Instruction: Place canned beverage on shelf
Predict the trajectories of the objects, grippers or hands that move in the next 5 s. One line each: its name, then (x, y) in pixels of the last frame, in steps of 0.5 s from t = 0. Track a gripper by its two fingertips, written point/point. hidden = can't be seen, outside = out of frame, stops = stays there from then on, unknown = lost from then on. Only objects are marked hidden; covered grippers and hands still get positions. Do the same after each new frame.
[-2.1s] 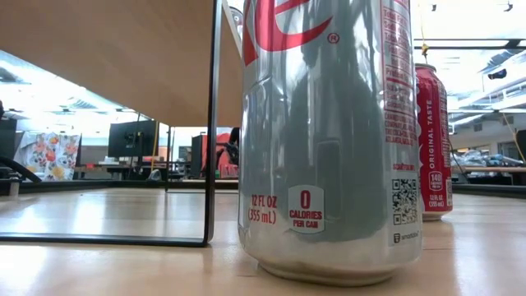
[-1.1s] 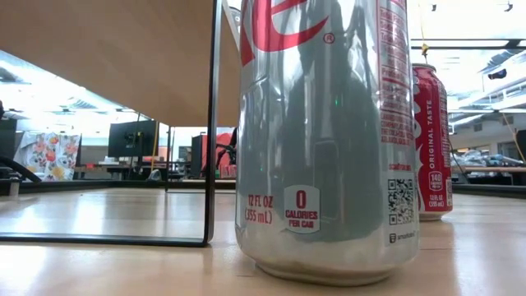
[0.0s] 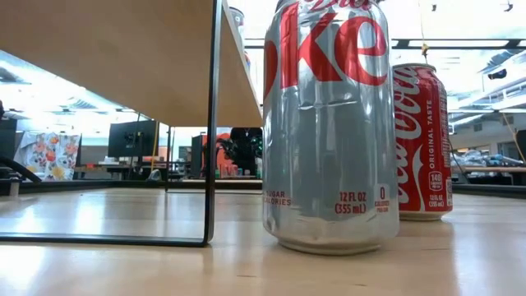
silver Diet Coke can: (330, 122) (330, 122) (321, 127) (311, 132) (304, 133) (300, 129) (305, 128) (310, 128) (318, 124) (325, 124) (325, 131)
black robot gripper: (337, 0)/(325, 25) (325, 0)/(312, 16) (304, 4)/(318, 8) (283, 8)/(325, 0) (316, 39)/(296, 54) (358, 61)/(296, 58) (338, 53)/(294, 58) (319, 45)/(292, 59) (346, 39)/(284, 55) (365, 26)/(271, 49) (325, 18)/(271, 46)

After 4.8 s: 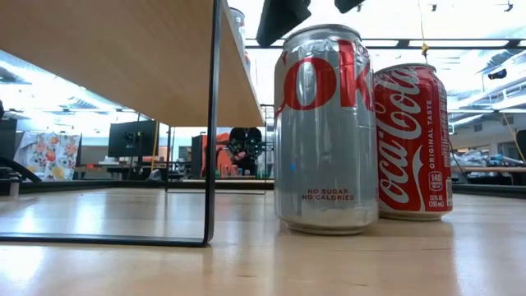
black robot gripper: (341, 11)/(261, 44) (300, 30)/(286, 48) (372, 83)/(330, 72) (344, 51)/(341, 66) (335, 49)/(339, 59) (316, 48)/(322, 58) (333, 39)/(293, 58) (353, 12)/(280, 44) (335, 22)/(304, 48) (316, 33)/(327, 51) (311, 61)/(344, 82)

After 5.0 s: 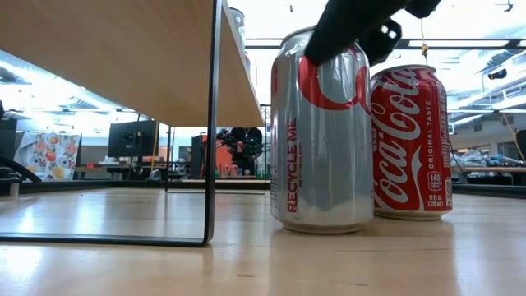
silver Diet Coke can: (321, 131) (316, 127) (315, 129) (313, 130) (312, 130) (310, 131) (310, 131) (307, 130) (303, 113) (299, 83) (289, 10)
black robot gripper: (311, 61)/(344, 82) (339, 63)/(296, 66) (353, 58)/(300, 66) (347, 20)/(318, 64) (329, 23)/(321, 59) (294, 8)/(316, 61) (302, 15)/(307, 57) (302, 54)/(310, 68) (307, 46)/(308, 62) (311, 32)/(306, 45) (308, 0)/(301, 0)

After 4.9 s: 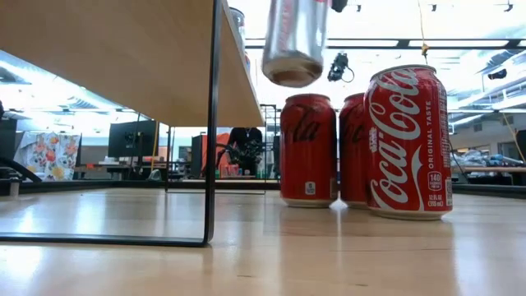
silver Diet Coke can: (298, 12) (253, 0) (247, 11) (241, 22) (230, 33) (225, 36) stops
black robot gripper: (316, 0)/(308, 0) (275, 0)/(271, 0) (260, 4)/(260, 15) (245, 7)/(249, 30) (230, 7)/(240, 36) (241, 12)/(248, 42) (286, 55)/(285, 63) (300, 88)/(303, 90) (307, 103)/(304, 103) (314, 114)/(302, 113) (319, 117)/(296, 115)

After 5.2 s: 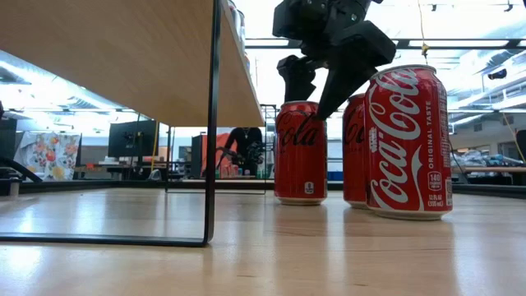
red Coca-Cola can with white lettering: (407, 143) (407, 143) (407, 143) (410, 143) (414, 143) (412, 143) (403, 142) (381, 139) (361, 135) stops
black robot gripper: (321, 118)/(294, 115) (341, 88)/(330, 84) (385, 67)/(368, 42) (422, 86)/(399, 66) (438, 87)/(418, 93) (450, 98)/(418, 104) (434, 102)/(413, 110) (408, 58)/(405, 77) (371, 34)/(380, 35) (296, 31)/(308, 26) (305, 45)/(327, 46)

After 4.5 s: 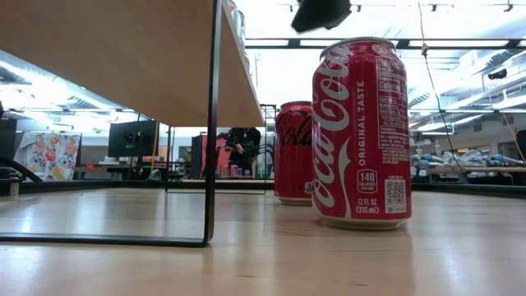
red Coca-Cola can with white lettering: (361, 135) (357, 135) (353, 134) (353, 132) (377, 134) (418, 143) (418, 142) (418, 142) (418, 142) (418, 142) (408, 141)
black robot gripper: (296, 31)/(308, 26) (305, 45)/(327, 46) (313, 58)/(345, 65) (317, 66)/(370, 82) (335, 70)/(393, 84) (370, 79)/(398, 87) (348, 46)/(369, 76) (390, 48)/(390, 51) (478, 35)/(427, 86) (522, 53)/(440, 123) (510, 41)/(423, 115)

